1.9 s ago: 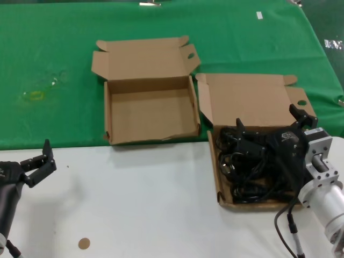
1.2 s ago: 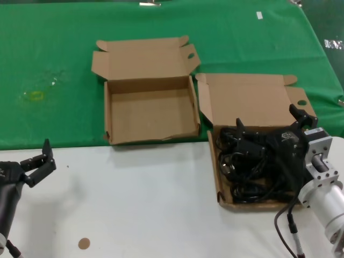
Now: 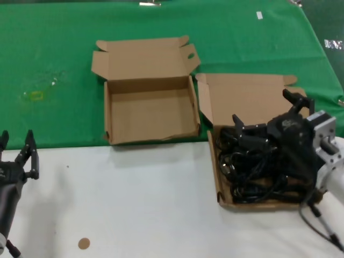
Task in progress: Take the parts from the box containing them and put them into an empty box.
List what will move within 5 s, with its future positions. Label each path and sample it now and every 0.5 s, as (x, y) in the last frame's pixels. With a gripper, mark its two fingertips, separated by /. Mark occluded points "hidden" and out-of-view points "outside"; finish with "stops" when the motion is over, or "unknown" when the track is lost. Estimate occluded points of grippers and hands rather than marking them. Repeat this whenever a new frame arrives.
bundled black power cord: (256, 160) (256, 160) (256, 160) (256, 160) (256, 160) (256, 157) (255, 150) (253, 143) (221, 121) (171, 99) (142, 93)
robot's left gripper: (9, 135)/(32, 134) (16, 134)/(25, 133) stops
robot's right gripper: (237, 118)/(285, 93) (255, 133)/(284, 88) (281, 162)/(283, 107) (282, 177)/(270, 124) (275, 177)/(264, 129) (268, 168)/(260, 135) (268, 163)/(264, 146) (269, 155)/(267, 146) (236, 121)/(234, 112) (179, 103)/(177, 94) (153, 98)/(151, 89)

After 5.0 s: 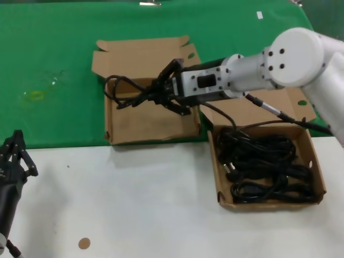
bundled black power cord: (142, 93) (140, 93) (140, 96) (144, 107) (145, 112) stops
robot's left gripper: (18, 134)/(23, 133) (18, 134)/(23, 133) (18, 134)/(23, 133) (18, 134)/(23, 133) (18, 134)/(23, 133) (18, 134)/(23, 133) (13, 134)/(28, 133) (5, 136)/(35, 135) outside/(44, 137) outside/(48, 140) outside/(49, 140)
robot's right gripper: (153, 98)/(151, 89) (150, 97)/(148, 89) (150, 99)/(149, 91) (151, 100)/(149, 89) (152, 101)/(148, 76) (155, 104)/(148, 63) (146, 113)/(148, 62) (145, 115)/(163, 67) (161, 114)/(194, 74) (192, 115)/(236, 87) (233, 121)/(283, 105)

